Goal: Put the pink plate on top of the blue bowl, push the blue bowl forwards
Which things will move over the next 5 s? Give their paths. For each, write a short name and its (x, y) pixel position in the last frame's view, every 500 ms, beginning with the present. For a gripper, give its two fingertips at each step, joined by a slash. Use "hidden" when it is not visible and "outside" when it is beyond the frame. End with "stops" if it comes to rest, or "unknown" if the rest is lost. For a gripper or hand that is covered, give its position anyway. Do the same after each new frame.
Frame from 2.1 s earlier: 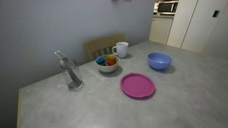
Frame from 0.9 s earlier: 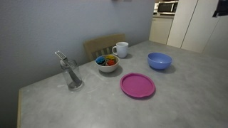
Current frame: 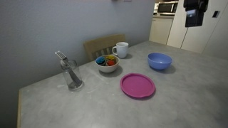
pink plate: (138, 85) (138, 85) (138, 85) (138, 85) (138, 85) (138, 85) (138, 86) (139, 86) (140, 86) (149, 78) (159, 68)
gripper: (196, 25)/(190, 25) (177, 41)/(170, 44) (156, 59)/(149, 65) (153, 61)/(146, 66) (144, 74)/(134, 82) (137, 90)/(126, 99) (133, 90)/(123, 97) (128, 93)/(125, 95) (128, 92)/(126, 93) (133, 86)/(130, 87) (138, 75)/(135, 76)

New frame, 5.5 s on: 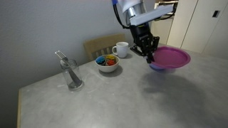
pink plate: (170, 57) (181, 51) (173, 51) (167, 50) (161, 48) (156, 54) (157, 55) (159, 56) stops
gripper: (152, 62)/(150, 63) (167, 53)/(165, 54) (163, 52)/(162, 53) (160, 51)/(159, 51) (156, 50)/(155, 51) (152, 56)/(151, 57) (153, 57)/(152, 57) (155, 58)/(155, 59) (158, 58)/(155, 61) (162, 56)/(158, 63) (171, 58)/(168, 63)

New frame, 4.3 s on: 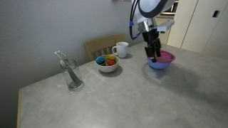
gripper: (159, 57)/(155, 62) (166, 59)/(162, 65) (177, 52)/(174, 56) (182, 34)/(181, 41) (182, 32)/(181, 39) (177, 36)/(173, 45) (177, 36)/(169, 41) (171, 39)/(166, 41) (162, 43)/(161, 43) (164, 43)/(164, 43) (160, 46)/(160, 46)

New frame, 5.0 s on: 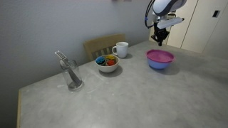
pink plate: (161, 56) (161, 56) (161, 56) (162, 57) (163, 58) (165, 58) (166, 60) (168, 61) (170, 61) stops
blue bowl: (159, 60) (159, 60) (159, 61) (160, 61) (161, 62) (162, 63) (164, 64) (165, 65) stops
gripper: (160, 46)/(160, 46) (156, 48)/(156, 48) (151, 52)/(151, 52) (150, 54)/(150, 54) (152, 56)/(152, 56) (155, 56)/(155, 56) (155, 59)/(155, 59) (154, 63)/(154, 63) (154, 64)/(154, 64) (154, 64)/(154, 65) (155, 63)/(152, 64)

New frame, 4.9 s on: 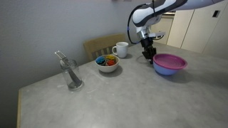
pink plate: (170, 62) (170, 62) (170, 62) (172, 62) (175, 63) (179, 64) (184, 65) stops
blue bowl: (167, 66) (167, 66) (167, 66) (169, 67) (172, 68) (175, 69) (179, 70) (181, 71) stops
gripper: (155, 63)/(153, 64) (149, 60)/(147, 61) (147, 61)/(147, 61) (148, 65)/(148, 65) (152, 66)/(152, 66) (159, 69)/(158, 69) (163, 72)/(162, 72) (163, 72)/(163, 72) (162, 61)/(158, 63) (158, 47)/(151, 50) (157, 41)/(149, 44)

